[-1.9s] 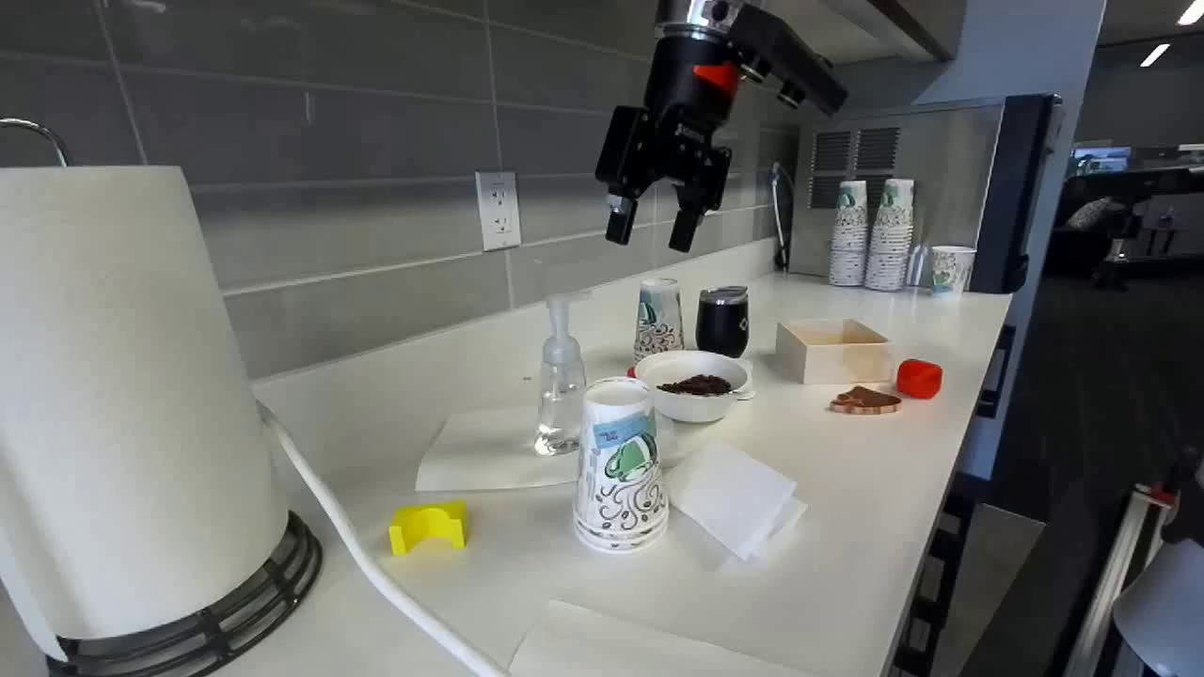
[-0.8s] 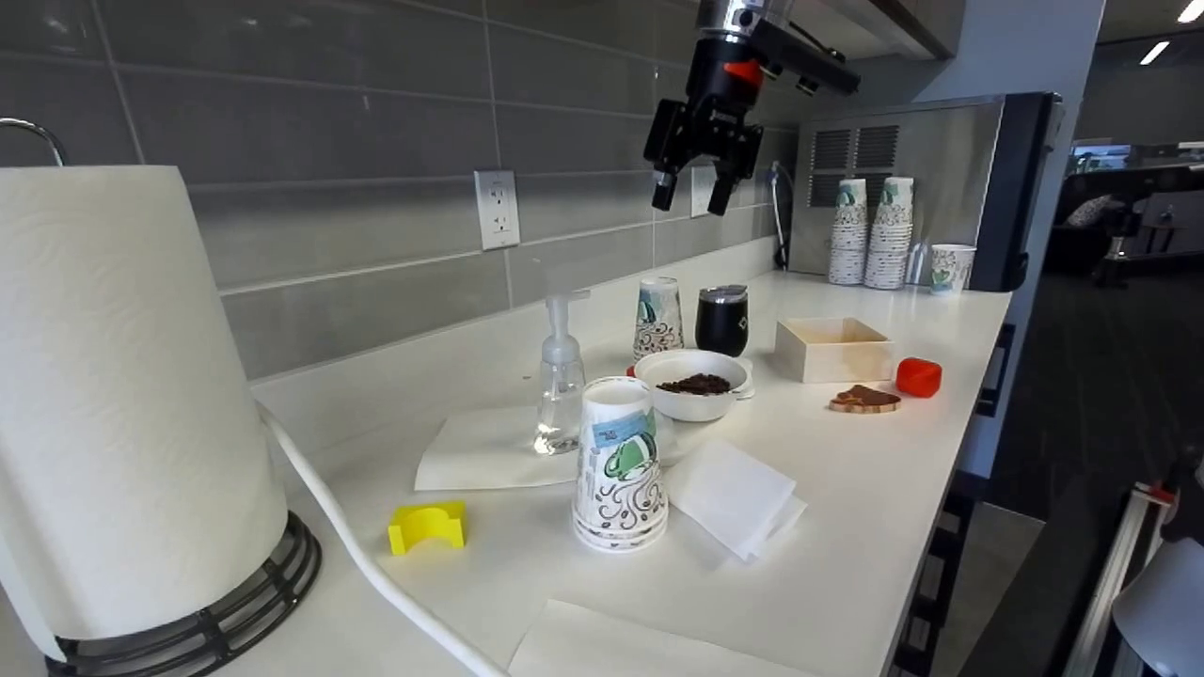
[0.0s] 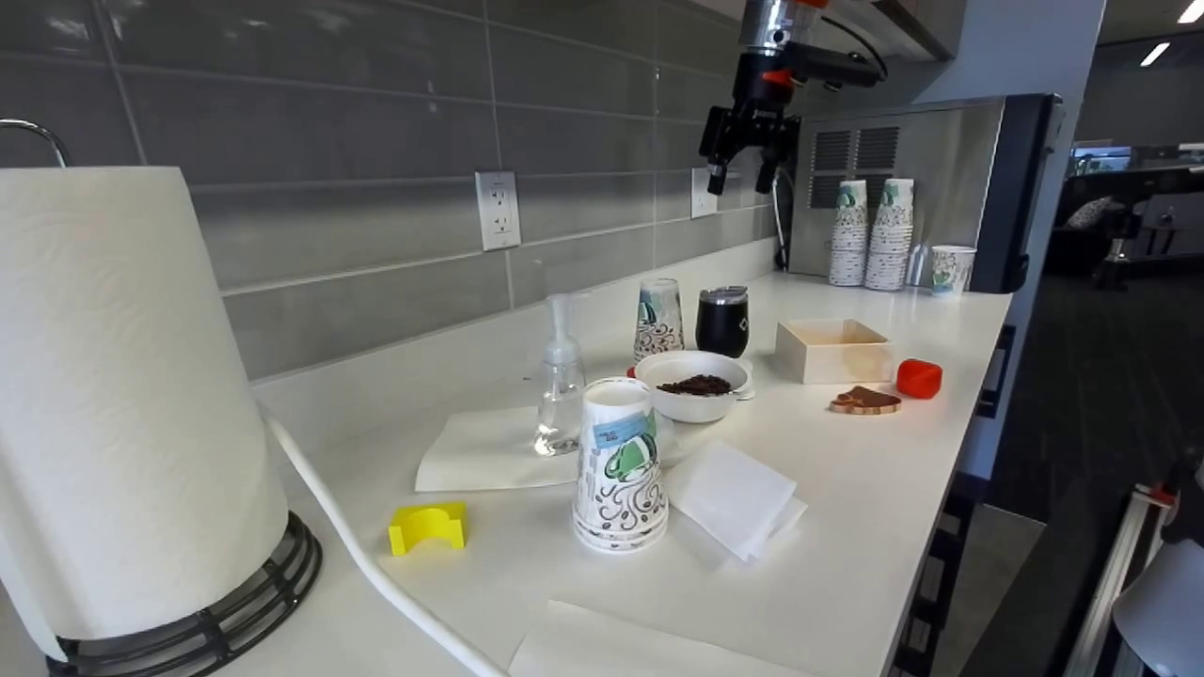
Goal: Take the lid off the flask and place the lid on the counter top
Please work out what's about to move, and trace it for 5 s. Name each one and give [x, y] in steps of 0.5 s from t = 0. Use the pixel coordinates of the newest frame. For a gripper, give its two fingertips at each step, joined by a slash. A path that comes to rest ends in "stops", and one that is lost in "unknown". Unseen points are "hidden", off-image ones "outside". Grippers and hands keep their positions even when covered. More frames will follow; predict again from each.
gripper: [761, 193]/[717, 195] [785, 232]/[744, 236] [768, 253]/[728, 254] [754, 264]/[715, 267] [748, 276]/[710, 280] [747, 282]/[709, 286] stops

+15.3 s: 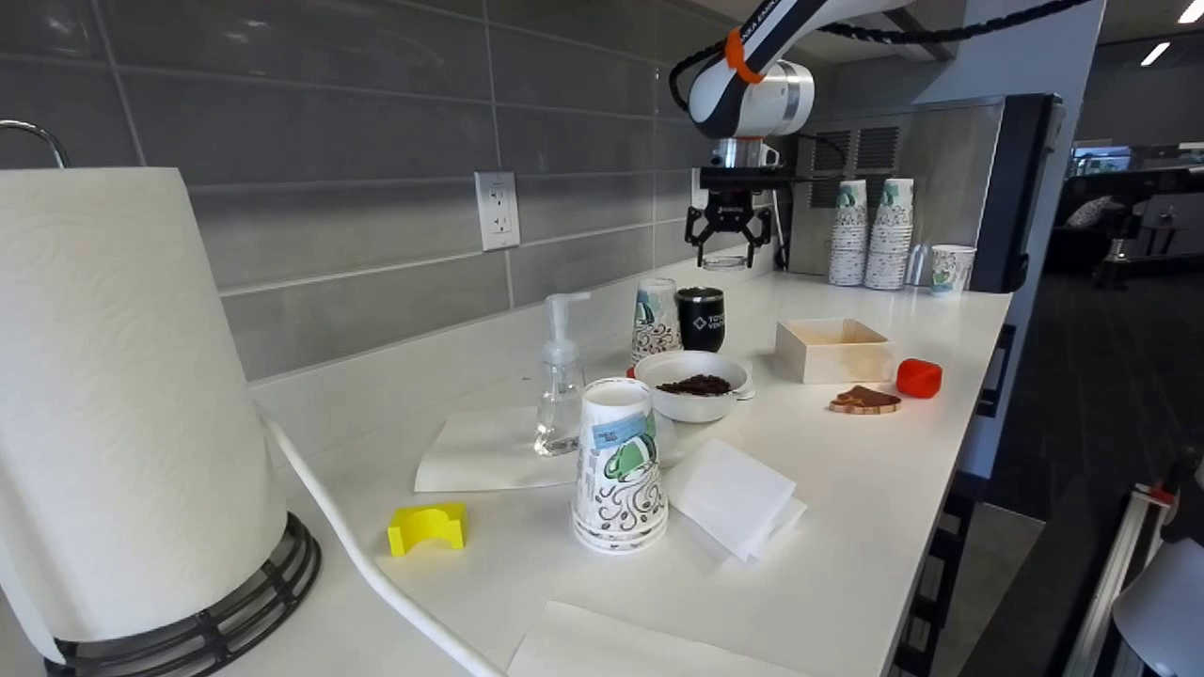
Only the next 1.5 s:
clear plastic lid: [724, 261] [722, 283] [730, 310] [738, 326]
gripper: [748, 266]/[704, 266] [745, 287]/[702, 285] [753, 315]/[712, 313] [763, 327]/[720, 325]

